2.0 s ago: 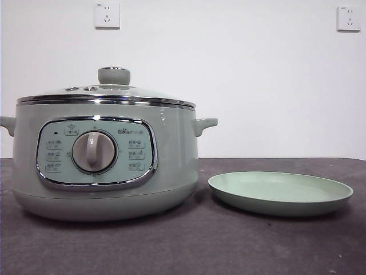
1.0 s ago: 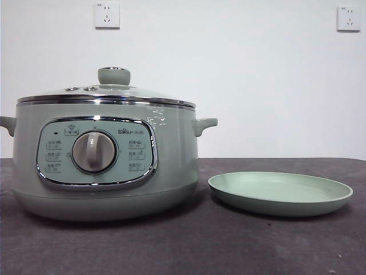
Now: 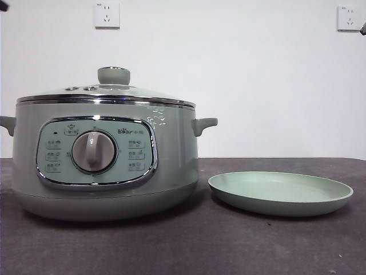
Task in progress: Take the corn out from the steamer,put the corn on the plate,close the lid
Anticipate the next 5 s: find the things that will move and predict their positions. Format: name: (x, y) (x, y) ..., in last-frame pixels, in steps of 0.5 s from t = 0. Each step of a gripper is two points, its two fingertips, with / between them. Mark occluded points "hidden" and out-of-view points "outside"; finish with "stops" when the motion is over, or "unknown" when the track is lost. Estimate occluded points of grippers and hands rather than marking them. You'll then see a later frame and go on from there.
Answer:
glass lid with knob: (106, 92) (106, 92) (106, 92) (106, 92) (104, 73) (99, 25) hidden hidden hidden hidden hidden
yellow corn cob: hidden hidden hidden hidden hidden hidden hidden hidden hidden (138, 60) (279, 11)
left gripper: (7, 9)/(23, 0) (65, 14)/(95, 1) (101, 72)/(135, 61) (101, 84)/(134, 80) (103, 84)/(130, 82) outside outside outside outside outside outside
right gripper: (361, 32)/(365, 46) (357, 31)/(365, 46) (358, 32)/(365, 46) (358, 32)/(365, 46) (336, 24)/(351, 41) (283, 4)/(314, 31) (199, 5)/(241, 41) (103, 74)/(154, 89) (97, 141)/(132, 145) (118, 78)/(143, 71) (260, 20)/(280, 24)

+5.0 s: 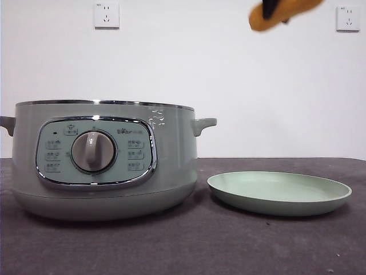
glass lid with knob: hidden hidden hidden hidden (74, 1) (86, 35) (103, 71) (116, 90) (113, 93) (104, 92) (105, 92)
yellow corn cob: (285, 9) (277, 150) (276, 186) stops
left gripper: outside outside outside outside outside (75, 22)/(106, 19) (96, 61)/(125, 57) (110, 82)/(138, 79) (107, 84)/(134, 81) (100, 84)/(129, 82) (98, 82)/(133, 78)
right gripper: (266, 18)/(285, 22) (258, 156)/(280, 150) (256, 195)/(283, 186) (251, 195)/(296, 188) (250, 112)/(295, 115) (268, 29)/(314, 41) (300, 8)/(338, 15) (316, 0)/(351, 6) stops

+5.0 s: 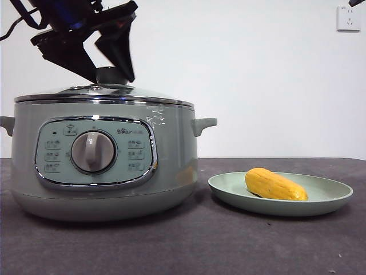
left gripper: (99, 84)/(133, 81) (83, 34)/(130, 22) outside (0, 60)/(2, 44) outside outside outside outside outside outside outside
right gripper: (315, 0)/(350, 5) (314, 1)/(348, 5) (329, 33)/(365, 44) (348, 75)/(365, 85) (347, 75)/(365, 86) (347, 75)/(365, 86) (348, 75)/(365, 86) (348, 75)/(365, 86) (348, 75)/(365, 86) (348, 75)/(365, 86) outside

